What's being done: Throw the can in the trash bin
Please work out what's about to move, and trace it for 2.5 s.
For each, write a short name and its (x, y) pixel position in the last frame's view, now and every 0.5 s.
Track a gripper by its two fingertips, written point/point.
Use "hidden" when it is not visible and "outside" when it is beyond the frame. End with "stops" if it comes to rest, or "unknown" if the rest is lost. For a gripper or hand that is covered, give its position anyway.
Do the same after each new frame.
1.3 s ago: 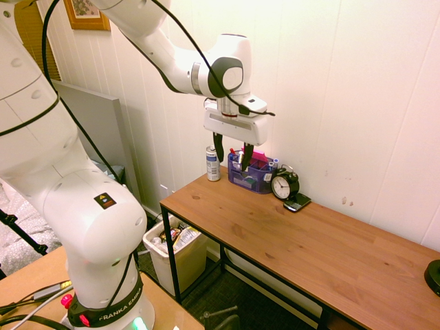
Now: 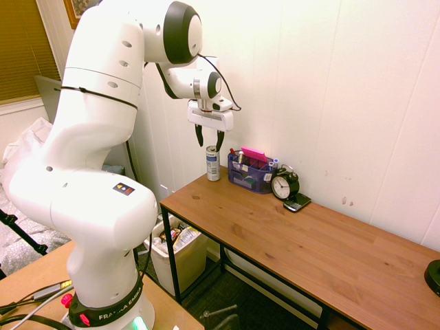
silver and blue can: (213, 164) (213, 164) (213, 164) (208, 158) (189, 154) (174, 155)
gripper: (218, 149)/(203, 143) (222, 154)/(207, 149) (222, 155)/(208, 150) (219, 154)/(211, 150) (190, 134)/(181, 131) (185, 146)/(176, 144)

